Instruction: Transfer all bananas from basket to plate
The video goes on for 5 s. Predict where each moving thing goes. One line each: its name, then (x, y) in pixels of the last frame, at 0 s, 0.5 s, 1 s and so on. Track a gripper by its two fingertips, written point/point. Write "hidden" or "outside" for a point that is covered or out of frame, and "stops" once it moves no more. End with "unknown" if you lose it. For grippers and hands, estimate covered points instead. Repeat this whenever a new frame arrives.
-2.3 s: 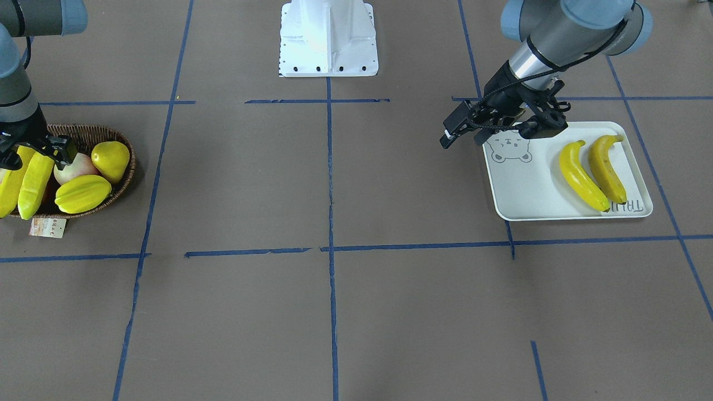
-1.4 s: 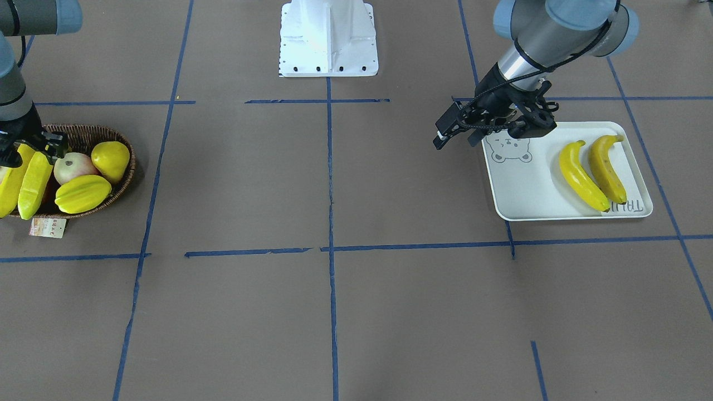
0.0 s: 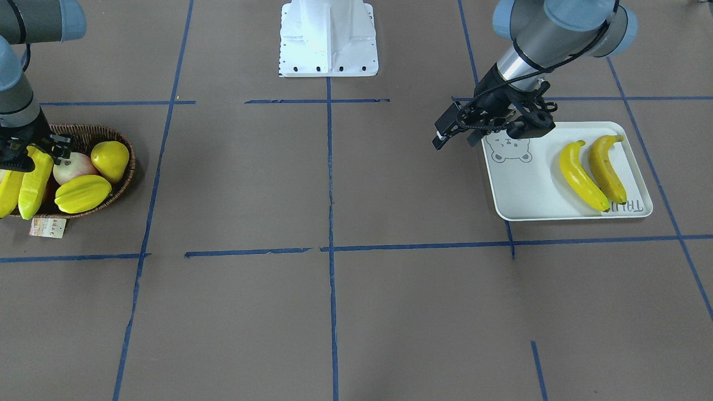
yellow banana: (36, 184) (37, 183) (39, 182) (40, 181) (76, 159) (117, 136) (159, 113) (222, 96) (285, 80) (335, 67) (339, 68)
robot's left gripper: (469, 143)/(437, 146) (468, 143)/(436, 145) (468, 144)/(436, 146) (468, 145)/(436, 147) (468, 146)/(436, 148) (459, 143)/(426, 144) (418, 127)/(385, 125) (388, 102)/(358, 93) (369, 87)/(339, 77) (354, 82)/(324, 71) (349, 78)/(321, 68)
robot's right gripper: (58, 161)/(27, 156) (58, 161)/(28, 156) (56, 160)/(33, 157) (58, 157)/(39, 155) (34, 142)/(14, 141) (77, 112)/(59, 116) (170, 81)/(153, 89) (265, 58)/(251, 69) (321, 45)/(308, 55) (336, 37)/(322, 48) (337, 37)/(323, 48)

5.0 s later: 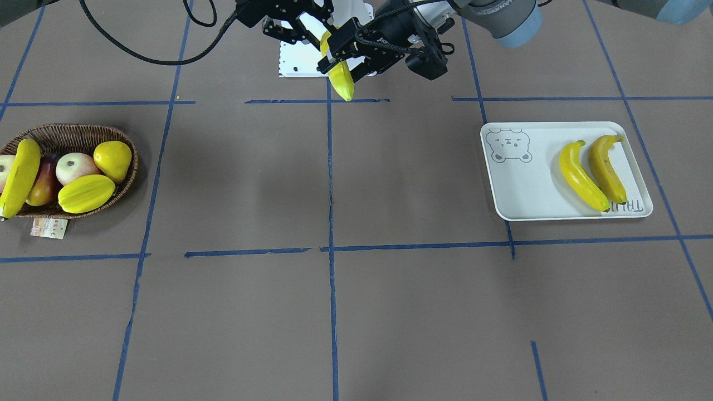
yellow banana: (338, 67) (349, 76) (360, 86) (406, 111) (482, 144) (527, 158) (539, 165) (551, 172) (559, 176) stops
robot's left gripper: (350, 78)/(322, 68) (338, 76)/(327, 72) (344, 82)/(333, 78) (406, 127)/(395, 128) (493, 156)/(481, 160) (535, 171)/(523, 177) (556, 178)/(545, 185) (568, 170)/(538, 187) (537, 148)/(502, 160) (513, 139)/(477, 148) (495, 133)/(459, 142)
robot's right gripper: (337, 36)/(323, 48) (339, 33)/(321, 48) (344, 21)/(308, 50) (340, 25)/(304, 53) (333, 33)/(296, 60) (325, 43)/(287, 68) (316, 49)/(278, 74) (297, 61)/(258, 82) (224, 89)/(183, 95) (142, 118)/(94, 116) (81, 144)/(26, 142)

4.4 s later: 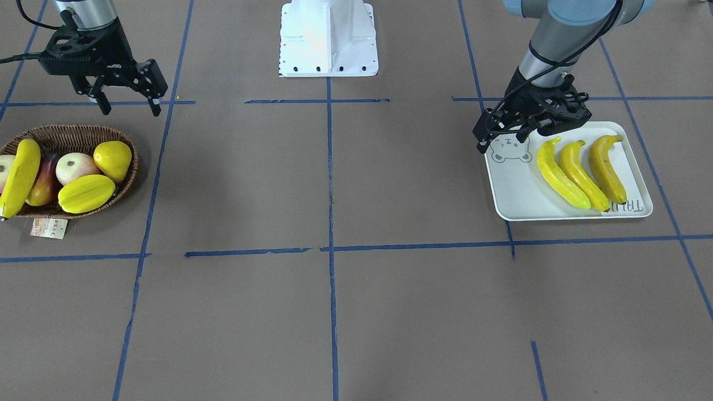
yellow banana: (20, 177) (20, 177) (20, 177) (19, 177) (18, 177) (17, 176) (16, 173) (14, 169) (41, 151) (84, 125) (146, 102)
robot's left gripper: (519, 141)/(483, 151) (498, 134)/(463, 143) (471, 125)/(435, 131) (454, 121)/(419, 126) (450, 119)/(414, 124) (447, 118)/(411, 123) (447, 118)/(411, 122) (446, 118)/(411, 122) (446, 118)/(410, 122) (434, 115)/(398, 117) (405, 108)/(373, 104)
robot's right gripper: (160, 114)/(114, 113) (94, 138)/(40, 135) (57, 156)/(1, 154) (47, 161)/outside (45, 161)/outside (47, 160)/(4, 158) (42, 160)/(13, 159) (40, 156)/(15, 155) (17, 123)/outside (70, 98)/(44, 101) (182, 72)/(162, 81)

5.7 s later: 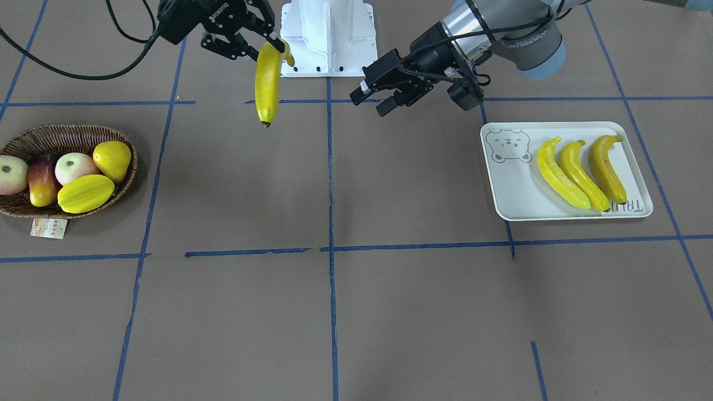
yellow banana: (269, 80) (289, 73) (310, 66) (319, 67) (325, 70) (330, 73) (370, 90) (431, 114) (492, 138) (521, 154) (521, 161)
robot's left gripper: (377, 112)/(353, 101) (355, 101)/(333, 88) (336, 83)/(312, 67) (323, 72)/(300, 57) (311, 67)/(301, 61) (312, 70)/(304, 65) (349, 116)/(340, 114) (437, 153)/(427, 154) (500, 156)/(490, 159) (523, 164)/(513, 169) (538, 164)/(512, 172)
robot's right gripper: (285, 50)/(269, 63) (324, 37)/(309, 51) (328, 33)/(313, 48) (329, 32)/(314, 47) (329, 32)/(311, 48) (329, 12)/(296, 45) (296, 12)/(263, 42) (217, 58)/(179, 76) (145, 98)/(95, 111) (117, 116)/(64, 128) (113, 117)/(60, 128)

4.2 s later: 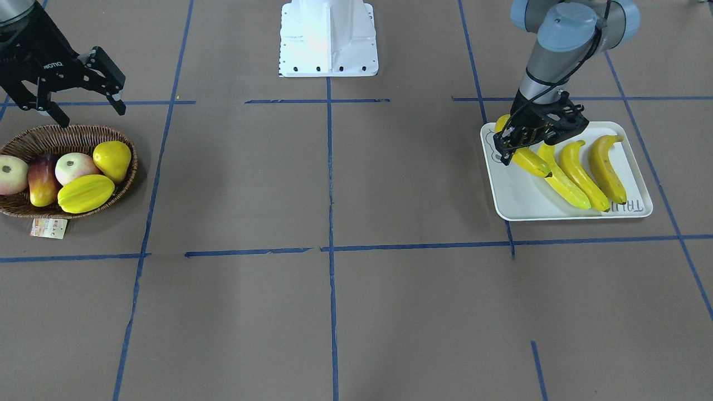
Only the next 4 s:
yellow banana: (521, 150) (521, 157) (521, 165) (521, 170) stops
robot's left gripper: (515, 158)/(504, 162) (530, 168)/(516, 174) (551, 155)/(516, 165) (633, 139)/(589, 144) outside/(708, 118) outside outside outside outside
robot's right gripper: (123, 113)/(71, 124) (116, 117)/(63, 128) (104, 119)/(50, 129) (30, 136)/outside outside outside outside outside outside

